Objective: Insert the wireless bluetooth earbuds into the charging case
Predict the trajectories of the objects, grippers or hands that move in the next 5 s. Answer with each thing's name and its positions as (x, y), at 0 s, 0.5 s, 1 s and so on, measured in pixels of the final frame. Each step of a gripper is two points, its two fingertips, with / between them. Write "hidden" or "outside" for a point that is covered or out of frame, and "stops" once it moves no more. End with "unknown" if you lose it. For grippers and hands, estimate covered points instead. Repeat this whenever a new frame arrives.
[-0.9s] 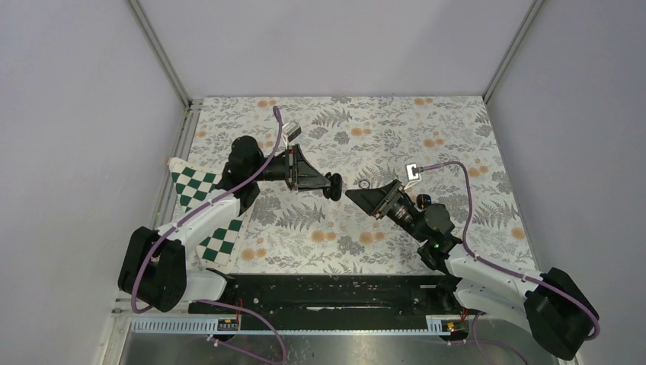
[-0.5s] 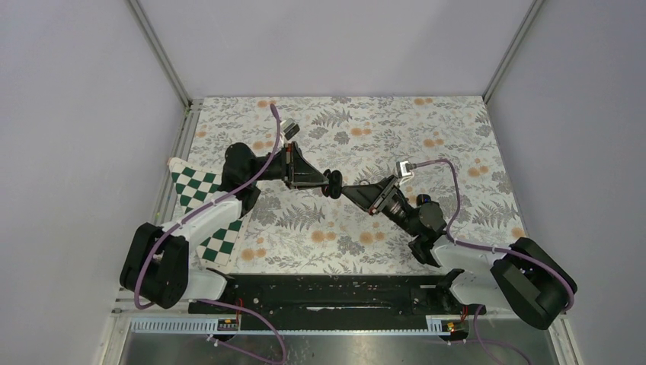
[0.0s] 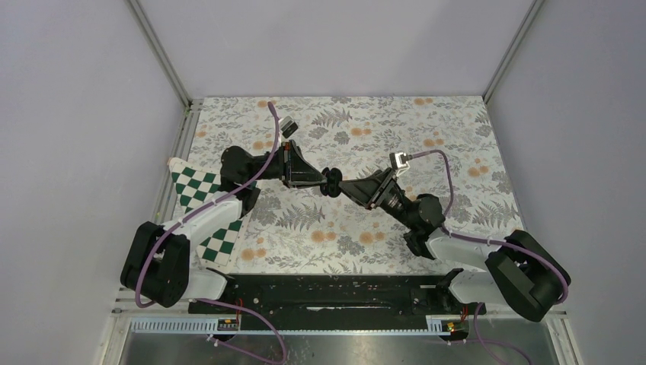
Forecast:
robot's left gripper: (329, 180)/(328, 178) (329, 182)/(328, 181) (329, 182)/(328, 180) (326, 179)/(325, 177) (328, 182)/(326, 180) (328, 182)/(327, 180) (328, 184)/(327, 182) (327, 185)/(327, 182) (326, 187)/(327, 179) (314, 186)/(323, 182) (316, 190)/(326, 185)

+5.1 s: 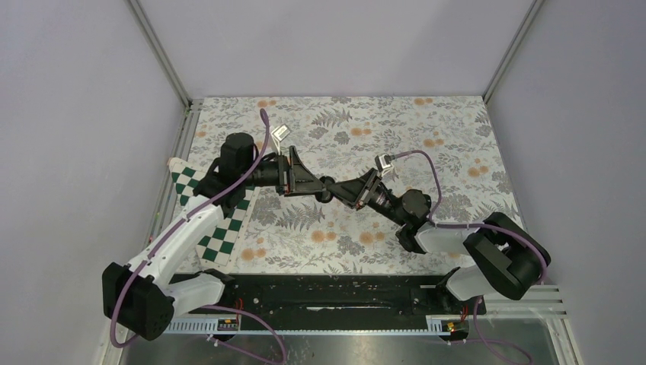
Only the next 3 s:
black earbud charging case: (325, 190) (330, 189) (359, 199) (375, 205) (379, 207) stops
robot's left gripper: (317, 190)/(326, 186) (317, 188)/(328, 186) (303, 184)/(319, 183) (302, 186)/(318, 184) (302, 187)/(318, 186) (301, 188)/(318, 185) (287, 184)/(308, 183)
robot's right gripper: (327, 185)/(326, 187) (326, 184)/(325, 186) (358, 195)/(361, 198) (375, 201)/(379, 205) (379, 202)/(383, 206) (377, 200)/(390, 214) (411, 191)/(432, 205)

